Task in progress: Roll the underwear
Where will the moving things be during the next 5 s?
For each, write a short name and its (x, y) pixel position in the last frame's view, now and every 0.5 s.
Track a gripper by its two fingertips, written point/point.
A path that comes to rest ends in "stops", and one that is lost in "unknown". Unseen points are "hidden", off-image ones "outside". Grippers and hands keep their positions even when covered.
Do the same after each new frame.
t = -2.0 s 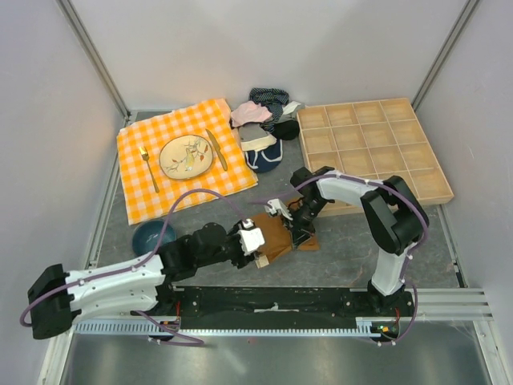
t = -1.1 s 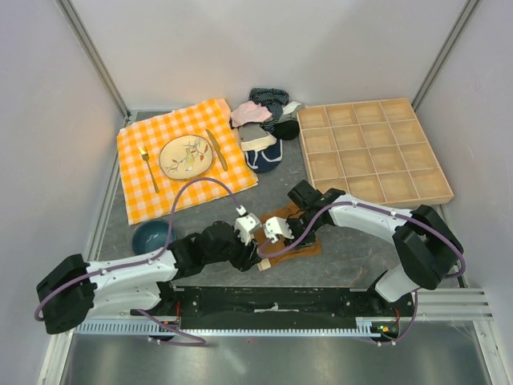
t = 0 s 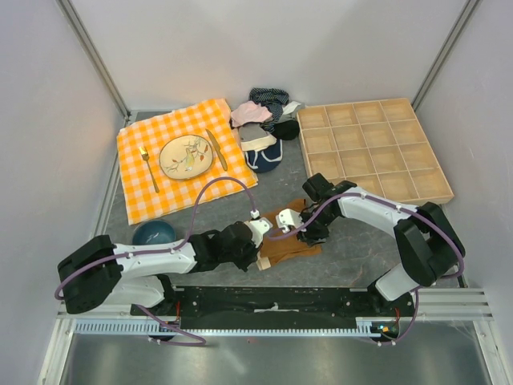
robot's left gripper: (257, 258)/(257, 258) (257, 257)/(257, 257) (261, 253)/(261, 253) (262, 251)/(262, 251) (264, 253)/(264, 253) (265, 259)/(265, 259) (272, 260)/(273, 263) (252, 237)/(266, 249) (253, 236)/(258, 239) (263, 244)/(265, 244) (264, 245)/(265, 245)
robot's right gripper: (308, 246)/(305, 237) (311, 251)/(308, 242) (310, 248)/(308, 243) (311, 248)/(309, 243) (308, 241)/(308, 241) (318, 231)/(318, 231) (324, 240)/(324, 239) (313, 255)/(305, 241) (295, 268)/(286, 256) (291, 263)/(291, 263) (277, 249)/(277, 249)

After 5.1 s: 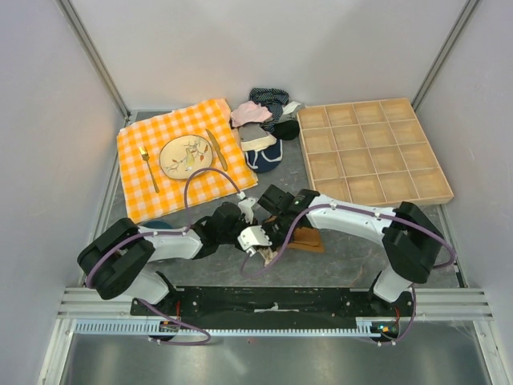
brown underwear with cream waistband: (289, 235) (289, 233) (289, 233) (289, 232) (289, 231) (289, 230) (288, 230) (283, 231) (282, 229) (278, 229) (280, 218)
robot's left gripper: (264, 244)/(264, 244) (252, 234)/(259, 237) (246, 245)/(256, 252) (256, 246)/(264, 258) (262, 242)/(269, 252) (265, 245)/(265, 245) (262, 245)/(262, 245) (259, 242)/(259, 242) (258, 243)/(258, 243) (251, 240)/(251, 240) (252, 222)/(252, 222)
robot's right gripper: (273, 244)/(273, 244) (273, 239)/(273, 239) (273, 243)/(273, 243) (273, 243)/(273, 243) (276, 243)/(276, 243) (276, 243)/(276, 243) (276, 243)/(275, 240) (296, 249)/(292, 233) (304, 251)/(302, 245) (295, 230)/(295, 230) (296, 219)/(296, 219)

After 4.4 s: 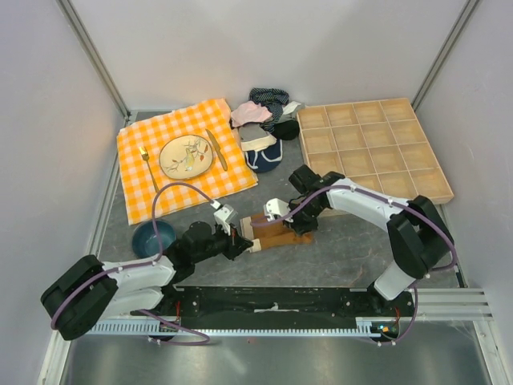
brown underwear with cream waistband: (278, 230) (280, 220) (281, 209) (282, 204) (283, 200) (284, 197) stops
robot's left gripper: (252, 242)/(252, 242) (251, 223)/(251, 223) (255, 210)/(255, 210) (257, 201)/(257, 201) (259, 190)/(259, 190) (256, 187)/(260, 190) (239, 179)/(252, 185) (258, 205)/(266, 218) (267, 192)/(273, 203) (264, 196)/(270, 207) (262, 202)/(262, 202)
robot's right gripper: (298, 234)/(298, 234) (295, 220)/(295, 220) (297, 213)/(297, 212) (300, 204)/(300, 204) (302, 198)/(303, 195) stops

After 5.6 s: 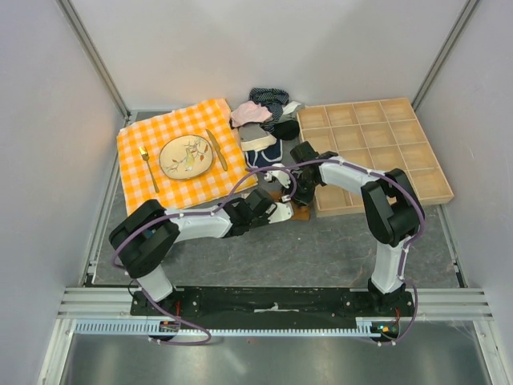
brown underwear with cream waistband: (283, 205) (279, 211) (274, 212) (269, 213) (267, 213) (266, 213) (270, 220) (275, 229) (279, 237) (278, 235) (272, 229)
robot's left gripper: (253, 213)/(253, 213) (249, 224)/(249, 224) (244, 222)/(246, 229) (241, 211)/(249, 227) (243, 201)/(252, 215) (261, 202)/(267, 214) (262, 208)/(263, 210) (263, 229)/(264, 228) (258, 227)/(266, 224) (249, 219)/(257, 218) (252, 246)/(259, 246)
robot's right gripper: (297, 206)/(298, 202) (297, 210)/(298, 204) (304, 207)/(305, 204) (300, 204)/(303, 195) (303, 199)/(307, 189) (301, 213)/(302, 201) (301, 214)/(301, 203) (297, 225)/(296, 213) (287, 225)/(288, 214) (293, 223)/(295, 220) (278, 212)/(280, 209)

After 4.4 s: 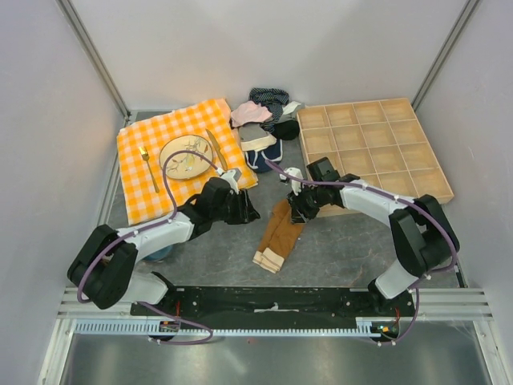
brown underwear with cream waistband: (279, 237) (273, 230) (268, 225) (268, 225) (268, 225) (264, 220) (263, 222) (271, 233) (280, 244) (281, 243) (285, 241)
robot's left gripper: (250, 216)/(259, 216) (248, 244)/(256, 244) (241, 236)/(252, 237) (224, 214)/(242, 215) (217, 215)/(238, 216) (214, 217)/(235, 219) (218, 221)/(236, 226) (240, 241)/(252, 256) (262, 261)/(269, 285) (278, 259)/(283, 284) (288, 261)/(290, 275)
robot's right gripper: (291, 221)/(294, 217) (283, 216)/(285, 213) (276, 210)/(278, 203) (287, 256)/(278, 230) (280, 260)/(270, 236) (273, 253)/(268, 240) (266, 244)/(265, 240) (286, 261)/(285, 259) (292, 267)/(292, 266) stops

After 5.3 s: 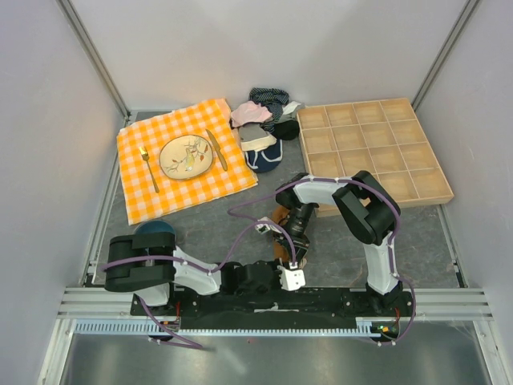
brown underwear with cream waistband: (288, 239) (287, 236) (283, 231) (281, 226) (279, 223) (280, 224) (282, 225) (286, 234) (289, 237) (290, 236) (290, 233)
robot's left gripper: (289, 266)/(290, 268) (286, 261)/(286, 261) (281, 256)/(281, 256) (280, 244)/(280, 244) (278, 242)/(278, 242) (274, 238)/(277, 237) (254, 226)/(259, 232) (270, 254)/(273, 271) (286, 251)/(286, 268) (286, 255)/(286, 255) (283, 253)/(283, 253)
robot's right gripper: (294, 268)/(293, 266) (294, 265)/(292, 259) (303, 241)/(301, 231) (307, 243)/(300, 218) (294, 255)/(285, 236) (290, 247)/(284, 235) (288, 246)/(286, 241) (293, 256)/(291, 253) (295, 260)/(294, 257) (297, 260)/(295, 255) (312, 223)/(311, 213)

